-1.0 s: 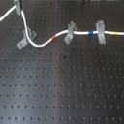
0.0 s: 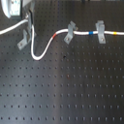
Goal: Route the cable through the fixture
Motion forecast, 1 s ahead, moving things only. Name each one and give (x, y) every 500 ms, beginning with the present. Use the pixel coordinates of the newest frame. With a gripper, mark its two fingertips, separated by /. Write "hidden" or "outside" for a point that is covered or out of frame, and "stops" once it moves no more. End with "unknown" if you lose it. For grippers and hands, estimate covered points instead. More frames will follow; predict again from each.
white cable with colored bands: (48, 45) (49, 43) (50, 42)
robot gripper: (31, 29)/(33, 28) (29, 32)/(32, 30) (27, 30)/(30, 28)

